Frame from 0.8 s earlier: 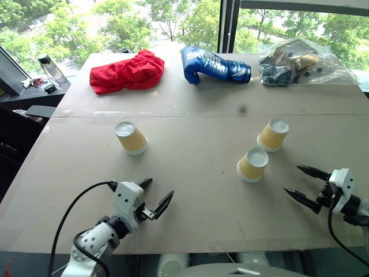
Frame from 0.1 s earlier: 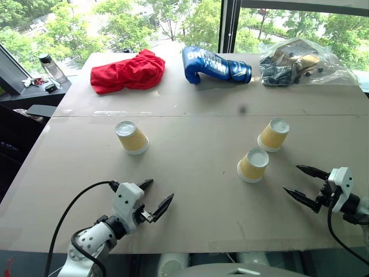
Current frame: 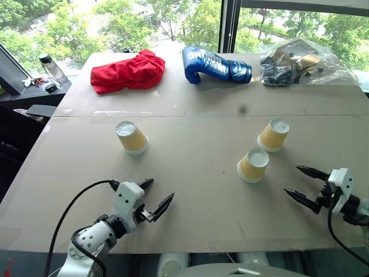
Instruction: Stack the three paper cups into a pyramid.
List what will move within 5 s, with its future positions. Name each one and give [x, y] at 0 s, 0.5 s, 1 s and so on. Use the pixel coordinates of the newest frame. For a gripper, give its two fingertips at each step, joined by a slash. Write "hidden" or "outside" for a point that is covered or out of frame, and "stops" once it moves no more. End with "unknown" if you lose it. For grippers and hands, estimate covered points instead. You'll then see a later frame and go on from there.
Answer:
yellow paper cup: [253, 165] [253, 165] [252, 165] [232, 148] [211, 138] [204, 137] stops
yellow paper cup: [272, 135] [272, 135] [272, 135] [272, 135] [272, 135] [272, 135] [272, 135] [271, 134] [270, 132] [248, 136] [227, 137]
left gripper: [154, 179]/[174, 193] [164, 162]/[179, 185] [176, 156]/[186, 189] [170, 147]/[183, 178] [161, 141]/[177, 168] [172, 135]/[187, 162] [201, 127]/[213, 155] [206, 124]/[218, 151] [201, 120]/[215, 146] [178, 129]/[193, 151] [168, 130]/[184, 151]
right gripper: [296, 167]/[283, 188] [273, 158]/[261, 181] [262, 149]/[249, 170] [241, 134]/[226, 149] [218, 123]/[203, 140] [237, 110]/[217, 130] [281, 110]/[255, 124] [287, 119]/[261, 126] [284, 120]/[263, 125] [258, 121]/[240, 130] [235, 123]/[219, 133]

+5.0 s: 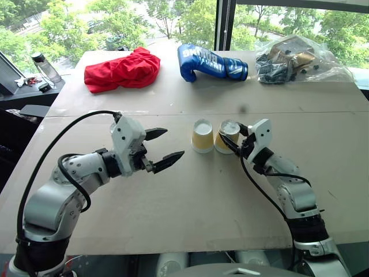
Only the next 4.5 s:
yellow paper cup: [131, 138] [131, 138] [131, 138] [131, 138] [132, 137] [133, 136] [169, 108] [208, 103] [222, 113] [224, 113]
left gripper: [168, 130]/[184, 151] [167, 134]/[185, 155] [142, 133]/[166, 148] [101, 129]/[133, 134] [109, 126]/[136, 129] [117, 121]/[138, 124] [162, 87]/[178, 96] [209, 79]/[222, 94] [227, 89]/[238, 106] [230, 82]/[242, 103]
right gripper: [235, 123]/[219, 133] [240, 123]/[221, 136] [249, 127]/[235, 148] [262, 135]/[255, 167] [260, 132]/[252, 165] [257, 130]/[249, 162] [261, 121]/[252, 152] [272, 121]/[259, 149] [278, 124]/[263, 151] [280, 124]/[264, 151]

